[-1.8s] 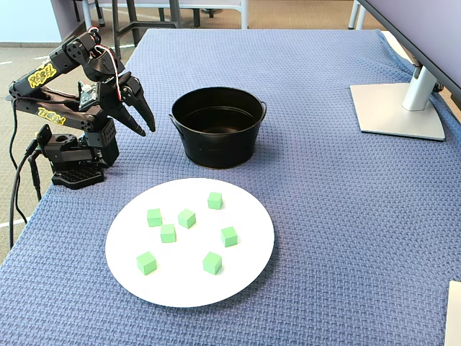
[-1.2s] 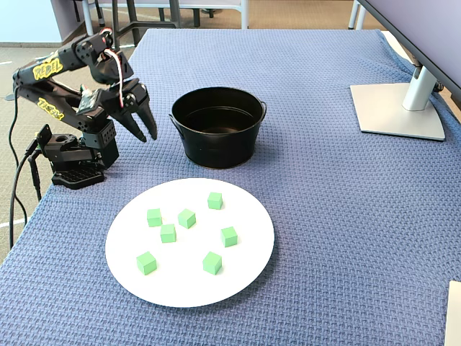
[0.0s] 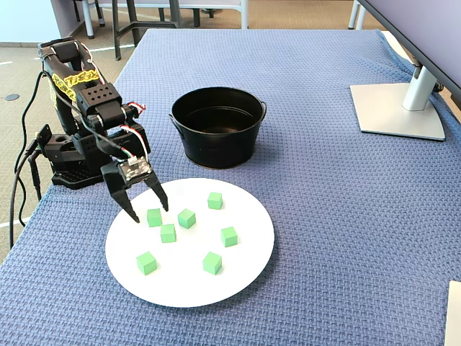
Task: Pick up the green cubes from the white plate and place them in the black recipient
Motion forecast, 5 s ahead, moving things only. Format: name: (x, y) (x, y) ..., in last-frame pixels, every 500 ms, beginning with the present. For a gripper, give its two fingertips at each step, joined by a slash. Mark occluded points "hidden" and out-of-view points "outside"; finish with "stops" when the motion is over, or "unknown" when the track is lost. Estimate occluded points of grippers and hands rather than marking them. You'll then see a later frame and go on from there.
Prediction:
green cube: (154, 217) (154, 217) (154, 217) (155, 208) (188, 135) hidden hidden hidden hidden hidden hidden
green cube: (215, 200) (215, 200) (215, 200) (215, 200) (215, 200) (215, 200) (215, 200) (215, 200) (215, 200) (210, 187) (207, 129)
gripper: (143, 224)/(159, 218) (145, 230)/(157, 226) (149, 224)/(162, 221) (149, 222)/(152, 221) (189, 116)/(191, 115) (207, 119)/(210, 118) (205, 110)/(240, 100) (197, 199)/(226, 208) (199, 198)/(223, 203) (202, 198)/(205, 199) (204, 131)/(206, 131)

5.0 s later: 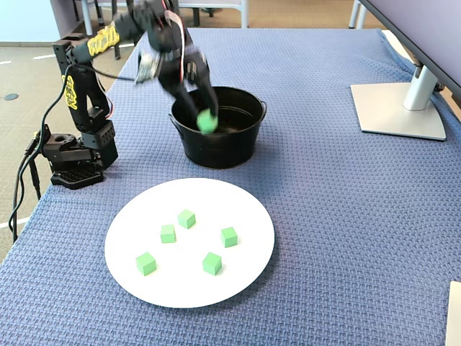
green cube: (207, 121) (209, 112) hidden hidden hidden hidden hidden hidden hidden hidden hidden
green cube: (187, 218) (187, 218) (187, 218) (187, 218) (187, 218) (186, 218) (181, 209) (188, 165) (210, 102) (219, 123) (223, 131)
gripper: (204, 124)/(207, 123) (206, 105)/(208, 104) (203, 101)/(240, 87) (177, 187)/(204, 197) (174, 202)/(196, 217) (173, 214)/(197, 227) (173, 216)/(175, 217) (175, 162)/(177, 163) (209, 104)/(211, 103) (207, 99)/(239, 86) (180, 167)/(215, 167)

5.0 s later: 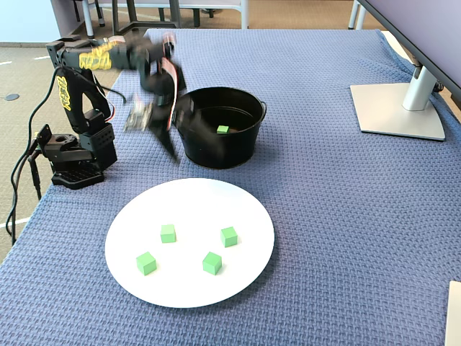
green cube: (168, 233) (168, 233) (168, 233) (168, 233) (166, 232) (165, 228) (189, 161) (209, 107) (205, 136) stops
gripper: (182, 160)/(218, 158) (160, 204)/(196, 202) (153, 236)/(188, 235) (158, 242)/(187, 241) (159, 242)/(173, 242) (162, 237)/(165, 237) (183, 144)/(185, 143) (209, 113)/(211, 112) (202, 118)/(226, 110) (157, 205)/(184, 196) (133, 252)/(159, 239)

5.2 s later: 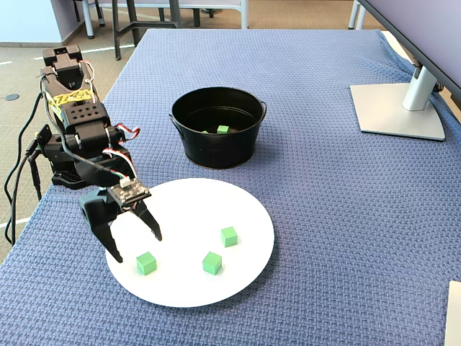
green cube: (146, 263) (148, 262) (149, 261) (151, 253) (162, 206) (214, 122) hidden hidden (233, 127) stops
gripper: (126, 263)/(152, 250) (135, 268)/(165, 252) (145, 264)/(172, 249) (145, 264)/(148, 262) (153, 210)/(156, 209) (216, 107)/(218, 105) (224, 112)/(238, 103) (218, 146)/(237, 133) (210, 229)/(231, 219) (223, 229)/(241, 218) (225, 235)/(242, 224)

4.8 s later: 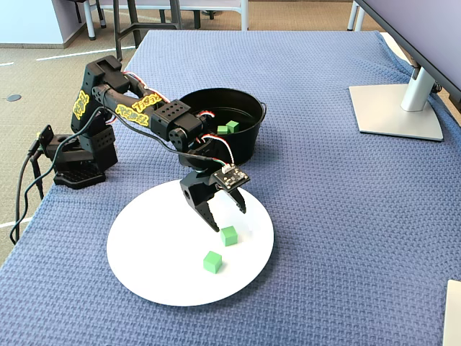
green cube: (223, 131) (223, 131) (223, 131) (223, 131) (223, 131) (223, 131) (223, 132) (224, 133) (235, 134) stops
green cube: (229, 236) (229, 236) (229, 236) (228, 232) (223, 207) (217, 183) (218, 157) (221, 129) stops
gripper: (222, 233)/(240, 222) (226, 241)/(245, 230) (223, 247)/(240, 239) (224, 249)/(240, 242) (220, 245)/(229, 241) (218, 232)/(221, 231) (220, 108)/(222, 106) (206, 99)/(226, 85) (205, 185)/(213, 180) (182, 239)/(195, 239) (199, 249)/(216, 252)

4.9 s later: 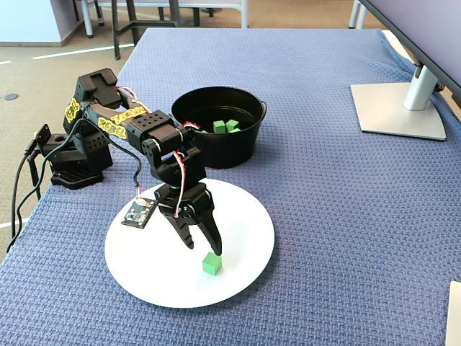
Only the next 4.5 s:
green cube: (212, 263) (209, 262) (206, 261) (202, 260) (205, 176) (211, 113) (228, 130) stops
gripper: (196, 250)/(212, 253) (203, 256)/(218, 259) (205, 263)/(216, 265) (202, 264)/(204, 265) (194, 182)/(196, 181) (203, 107)/(206, 106) (192, 94)/(210, 80) (156, 128)/(156, 128) (152, 145)/(152, 145) (152, 145)/(152, 145)

